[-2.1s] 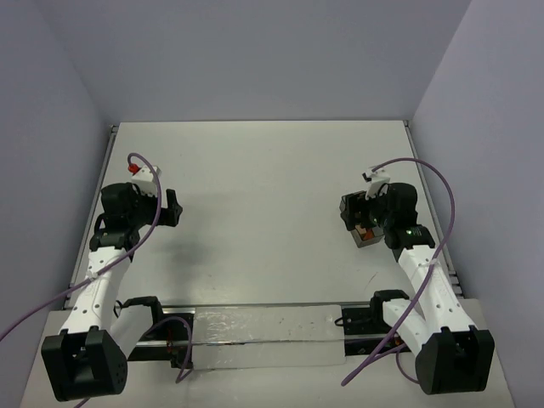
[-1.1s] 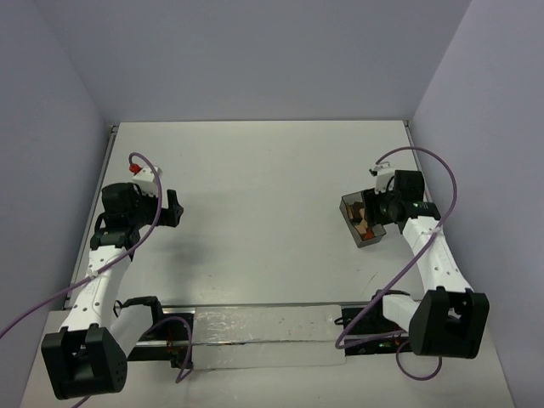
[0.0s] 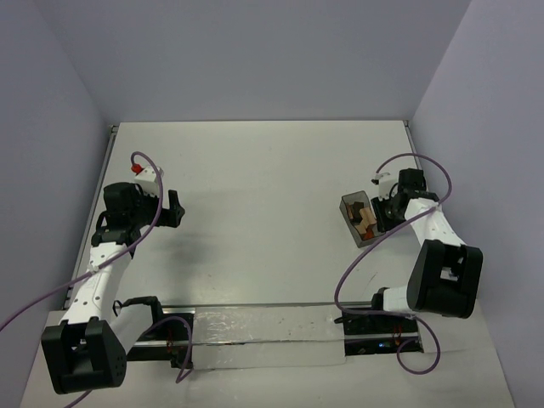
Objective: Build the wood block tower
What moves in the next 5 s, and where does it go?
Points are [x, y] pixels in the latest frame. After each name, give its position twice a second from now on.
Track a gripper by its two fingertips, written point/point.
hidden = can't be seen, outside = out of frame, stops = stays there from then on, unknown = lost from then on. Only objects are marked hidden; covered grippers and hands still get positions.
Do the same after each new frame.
gray translucent bin: [362, 219] [364, 218] [366, 192] [329, 191] [306, 188] [278, 195] [269, 196] [263, 195] [259, 194] [267, 181] [278, 164]
brown rectangular block: [351, 212] [351, 213] [351, 187] [325, 190] hidden hidden hidden hidden [248, 200] [251, 204] [250, 209]
light wood rectangular block: [367, 216] [368, 216] [369, 196] [340, 202] hidden hidden hidden hidden hidden hidden [258, 227]
light wood cube: [361, 229] [364, 228] [365, 205] [338, 207] hidden hidden hidden hidden hidden hidden [264, 215]
dark brown arch block: [357, 212] [357, 212] [360, 184] [323, 184] [298, 184] hidden hidden hidden hidden hidden [242, 224]
red-brown triangular block: [368, 234] [372, 232] [372, 212] [349, 211] hidden hidden hidden hidden hidden hidden [275, 248]
robot's left gripper: [158, 205]/[184, 210] [158, 206]/[184, 210] [157, 206]/[183, 210] [154, 206]/[180, 210] [151, 208]/[177, 210] [148, 208]/[174, 209] stops
robot's right gripper: [378, 229]/[386, 227] [379, 229]/[383, 228] [384, 203]/[384, 203] [344, 195]/[344, 194] [321, 192]/[321, 192] [293, 193]/[293, 193] [274, 196]/[274, 196] [272, 194]/[272, 194] [269, 189]/[269, 189] [268, 187]/[268, 187] [295, 162]/[295, 162]

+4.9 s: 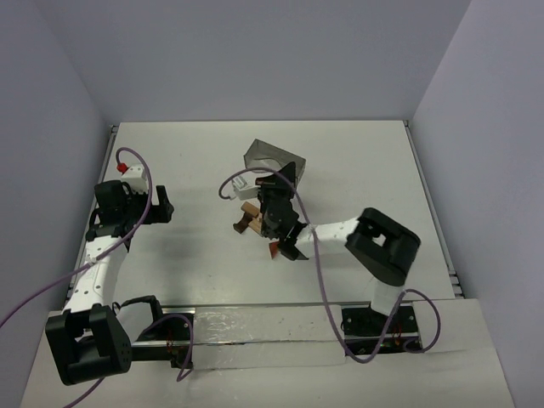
gray translucent bin: [275, 163] [304, 171] [351, 176] [400, 179] stops
robot's left gripper: [146, 207]/[172, 207] [147, 206]/[173, 207] [149, 206]/[175, 207] [151, 207]/[176, 209] [152, 208]/[178, 210] [161, 203]/[184, 211] [201, 195]/[214, 213] [225, 180]/[225, 199] [242, 196]/[238, 211] [251, 195]/[245, 209] [253, 206]/[250, 213]
robot's right gripper: [291, 163]/[291, 163] [307, 173]/[308, 173] [393, 192]/[393, 192] [413, 192]/[413, 192] [399, 192]/[422, 192] [380, 155]/[408, 147] [325, 209]/[348, 200] [318, 216]/[340, 208] [317, 215]/[336, 208] stops

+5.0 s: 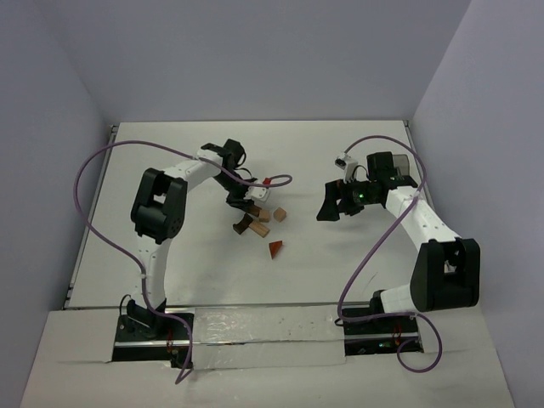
brown rectangular block: [252, 210] [264, 213] [277, 210] [279, 229] [260, 219] [248, 219] [258, 221] [258, 221] hidden hidden hidden
light wood rectangular block: [259, 228] [260, 229] [260, 229] [259, 230] [241, 225] [229, 226] stops
light wood cube: [264, 216] [275, 221] [278, 223] [277, 238] [277, 241] stops
light wood cube: [280, 214] [281, 213] [292, 213] stops
dark brown arch block: [242, 224] [242, 225] [242, 225] [242, 225] [226, 223] [213, 225] stops
robot's left gripper: [253, 206]/[250, 213] [264, 212]/[263, 218] [277, 207]/[278, 213] [279, 229]/[279, 236] [256, 216]/[257, 222] [245, 217]/[246, 223] [258, 218]/[258, 224] [256, 215]/[256, 232] [266, 224]/[264, 238] [276, 234]/[274, 246] [272, 233]/[270, 246]
robot's right gripper: [317, 217]/[335, 211] [318, 217]/[335, 211] [318, 217]/[336, 209] [319, 217]/[336, 209] [319, 216]/[336, 208] [319, 217]/[336, 209] [319, 217]/[336, 209] [319, 218]/[336, 209] [322, 216]/[340, 207] [329, 216]/[347, 207] [329, 217]/[347, 208]

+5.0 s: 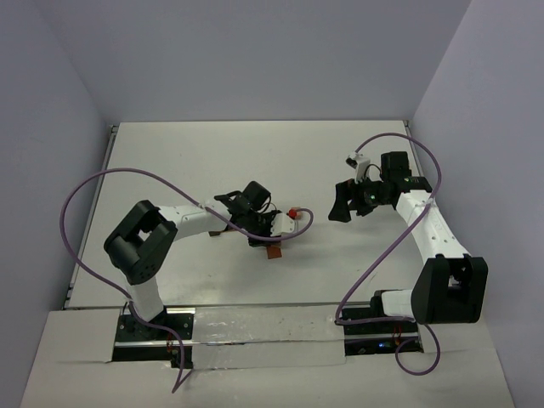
light wood cube: [275, 242] [276, 242] [274, 240] [260, 235] [247, 221] [250, 220] stops
robot's left gripper: [271, 233]/[270, 246] [273, 232]/[272, 248] [278, 235]/[277, 242] [253, 224]/[253, 232] [246, 219]/[246, 226] [249, 213]/[250, 221] [252, 210]/[252, 217] [253, 211]/[252, 219] stops

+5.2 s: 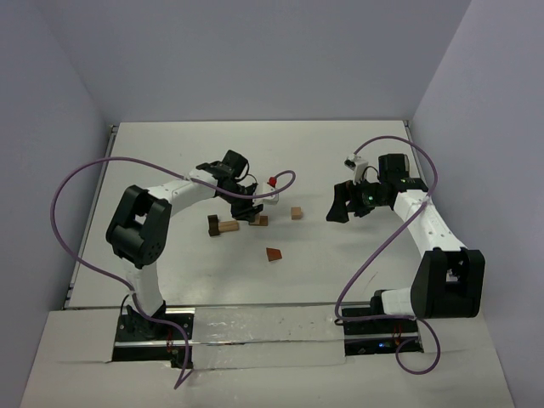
robot's left gripper: [255, 213]/[254, 221] [255, 213]/[254, 221] [254, 213]/[254, 221] [254, 212]/[253, 221] [254, 210]/[253, 224] [239, 186]/[240, 210] [214, 196]/[218, 218] [214, 202]/[218, 224] [215, 199]/[220, 221] [223, 193]/[229, 216] [221, 191]/[229, 212]
robot's right gripper: [327, 218]/[345, 210] [327, 218]/[345, 210] [327, 218]/[345, 210] [327, 218]/[345, 210] [327, 218]/[344, 210] [325, 214]/[342, 203] [306, 218]/[313, 197] [301, 226]/[302, 204] [298, 222]/[297, 202] [296, 217]/[295, 206] [294, 217]/[293, 208]

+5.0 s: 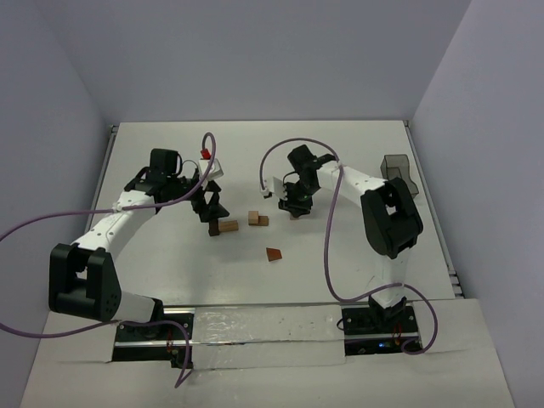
light wood cube: [295, 214] [275, 213] [270, 215] [265, 216] stops
robot's left gripper: [222, 191]/[230, 213] [215, 188]/[227, 206] [214, 188]/[226, 206] [214, 187]/[226, 206] [214, 187]/[226, 206] [213, 187]/[226, 206] [213, 187]/[225, 205] [213, 187]/[225, 205] [213, 187]/[225, 205] [200, 183]/[214, 200] [210, 197]/[219, 214]
robot's right gripper: [294, 217]/[293, 208] [276, 217]/[275, 208] [268, 221]/[268, 212] [266, 220]/[266, 211] [265, 221]/[265, 212] [262, 220]/[263, 211] [262, 221]/[262, 212] [262, 221]/[262, 212] [262, 229]/[263, 206] [264, 230]/[267, 205] [285, 214]/[295, 191]

